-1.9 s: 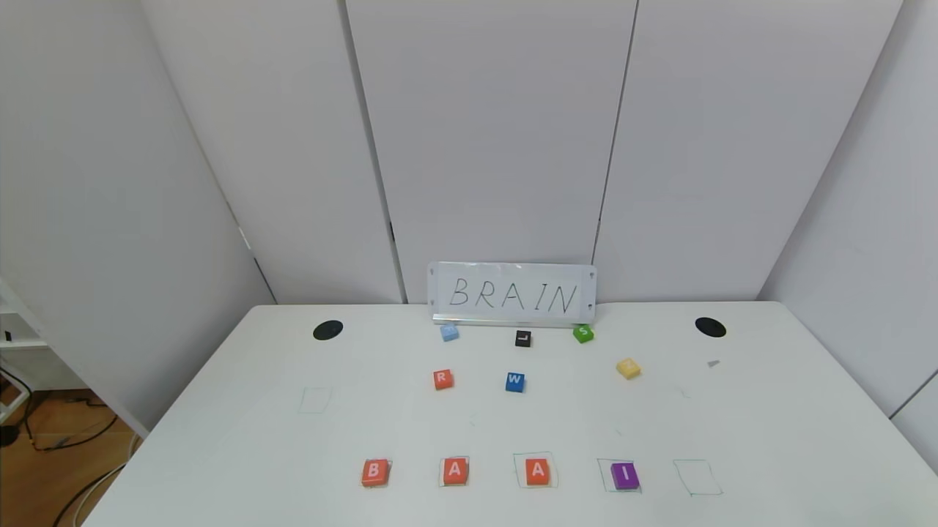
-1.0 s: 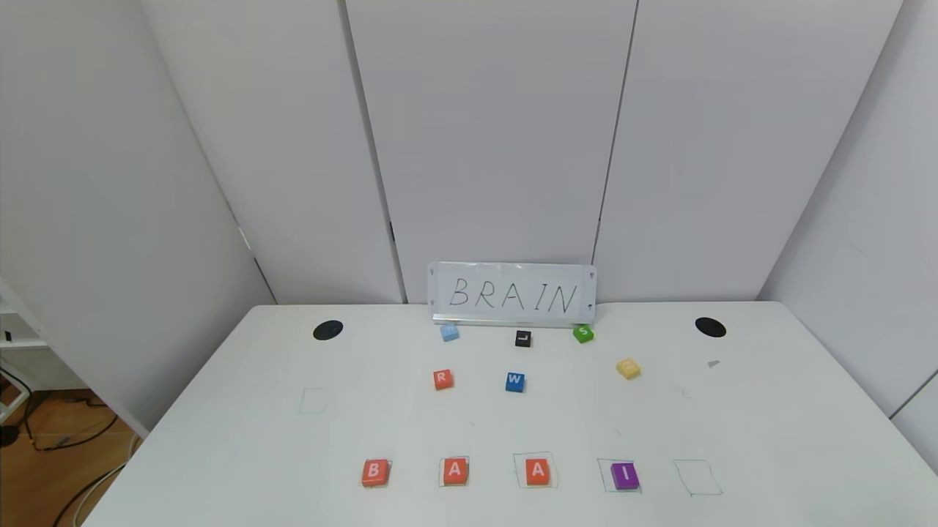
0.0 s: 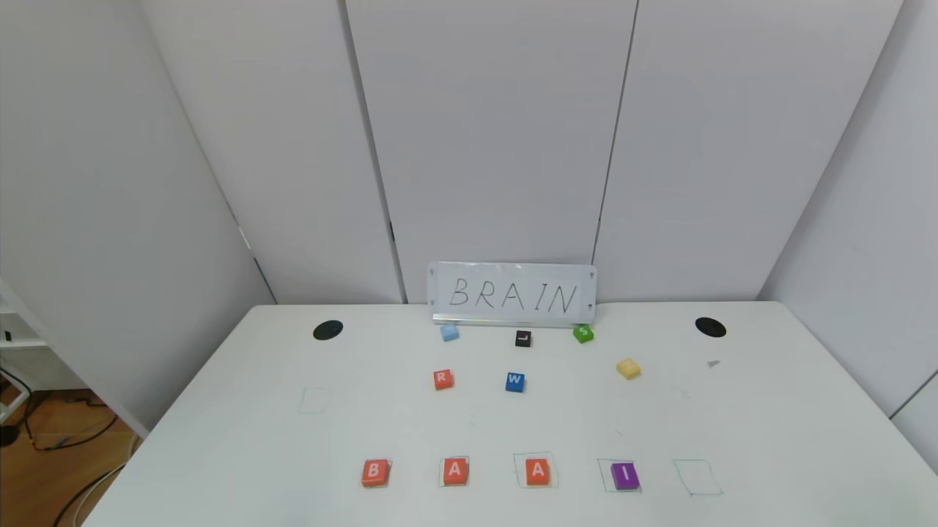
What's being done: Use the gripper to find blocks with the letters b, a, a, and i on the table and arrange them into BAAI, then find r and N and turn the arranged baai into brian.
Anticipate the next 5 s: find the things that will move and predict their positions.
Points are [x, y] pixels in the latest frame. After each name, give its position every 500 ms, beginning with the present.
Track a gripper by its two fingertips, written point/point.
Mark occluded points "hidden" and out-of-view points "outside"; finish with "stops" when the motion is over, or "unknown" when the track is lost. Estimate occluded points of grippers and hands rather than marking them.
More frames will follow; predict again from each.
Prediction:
robot's left gripper: outside outside outside/[18, 351] [29, 264]/[144, 270] [137, 282]/[234, 285] [214, 299]/[298, 298] [229, 347]/[322, 338] [285, 386]/[377, 365] [328, 422]/[417, 401] [349, 443]/[436, 427] [389, 458]/[468, 445]
robot's right gripper: outside outside outside [933, 293]/outside [826, 296]/[919, 294] [787, 304]/[873, 302] [781, 313]/[867, 310] [790, 310]/[878, 306] stops

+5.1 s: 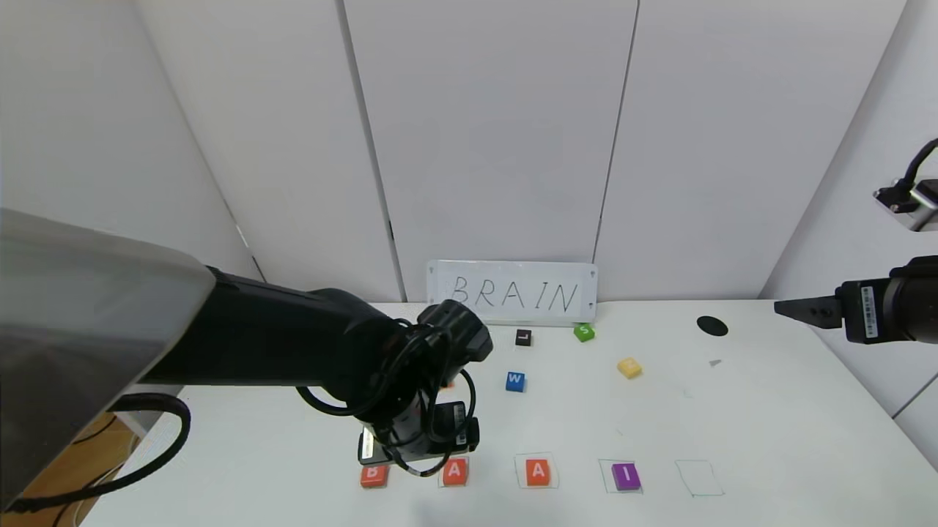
robot's left gripper: [390, 462]/[468, 450] [396, 477]/[473, 468] [396, 480]/[473, 474] [404, 477]/[478, 472] [415, 474]/[486, 467] [414, 477]/[485, 471] [414, 478]/[483, 472] [426, 478]/[475, 474] [441, 477]/[459, 476] stops

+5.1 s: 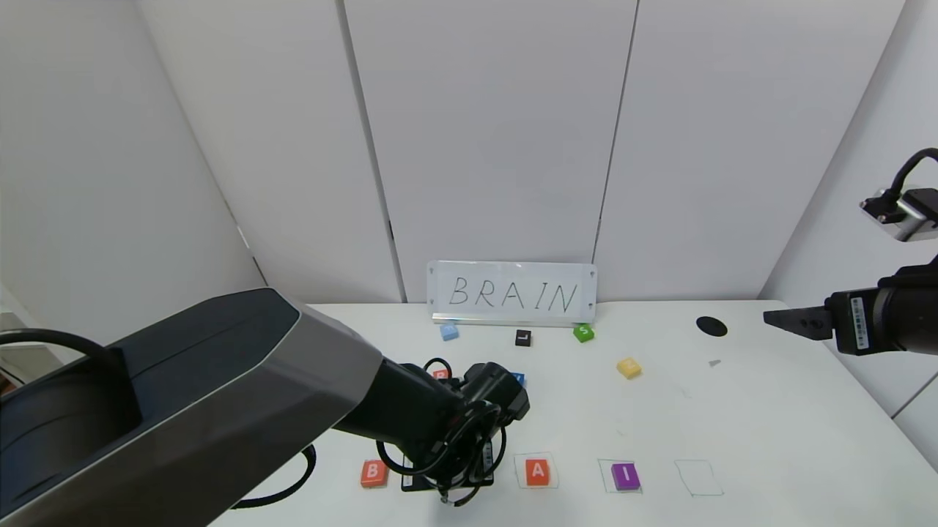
red letter A block: hidden hidden hidden hidden hidden [298, 381] [296, 378] [302, 383] [305, 393] [305, 405] [305, 405]
robot's left gripper: [440, 478]/[459, 476] [437, 457]/[457, 455] [403, 428]/[423, 428] [385, 408]/[405, 408] [343, 394]/[362, 394] [282, 387]/[301, 386] [288, 381]/[306, 379] [292, 385]/[310, 384] [295, 396]/[313, 395] [294, 408]/[312, 407] [295, 410]/[312, 409]
robot's right gripper: [776, 322]/[861, 314] [771, 326]/[856, 317] [772, 327]/[858, 317] [773, 327]/[858, 317] [768, 331]/[852, 319] [768, 331]/[852, 320] [767, 331]/[852, 320] [767, 331]/[852, 320] [766, 332]/[850, 321] stops

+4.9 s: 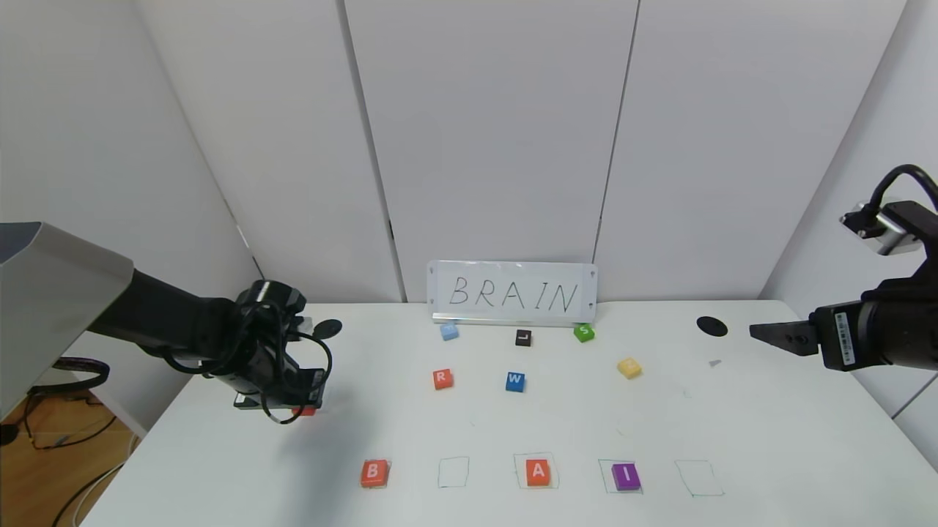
robot's left gripper: [294, 410]/[312, 409] [297, 410]/[314, 408] [299, 409]/[316, 408] [299, 408]/[316, 407] [299, 407]/[316, 406] [290, 410]/[325, 407] [280, 404]/[332, 400] [283, 385]/[344, 378] [294, 375]/[357, 367] [342, 376]/[408, 358] [372, 368]/[435, 349]

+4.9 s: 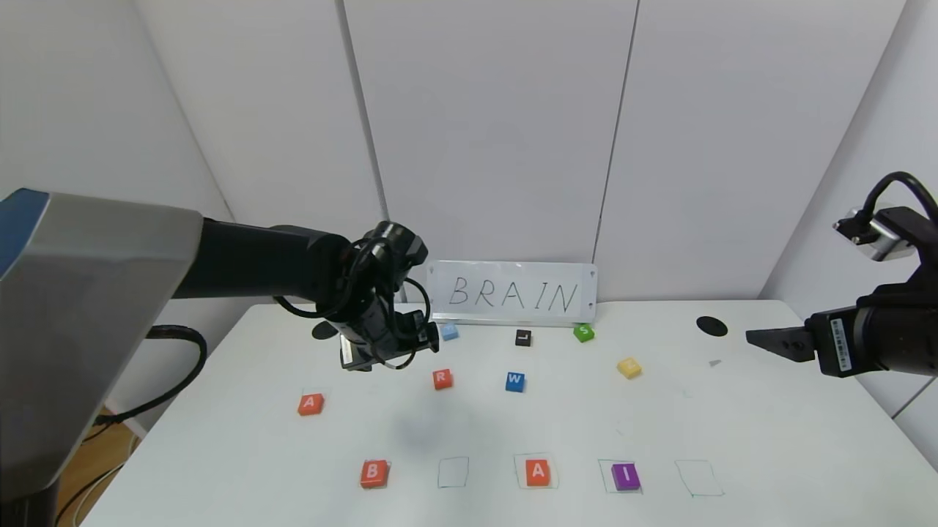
robot's left gripper: [369, 369]/[432, 349] [384, 366]/[445, 349] [398, 371]/[456, 356] [403, 378]/[460, 365] [394, 322]/[456, 302] [406, 372]/[463, 358] [407, 386]/[463, 373] stops

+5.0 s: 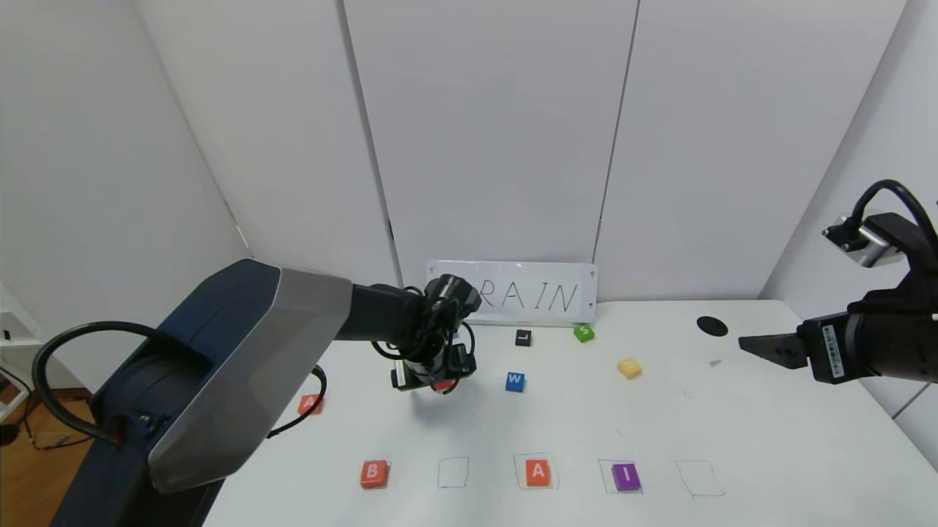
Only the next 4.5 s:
robot's left gripper: [411, 386]/[466, 373] [411, 385]/[464, 374] [428, 383]/[447, 379] [431, 382]/[445, 379] [431, 382]/[445, 379] [427, 381]/[443, 378] [427, 371]/[443, 368] [429, 373]/[446, 371] [442, 433]/[461, 431] [442, 435]/[461, 434]

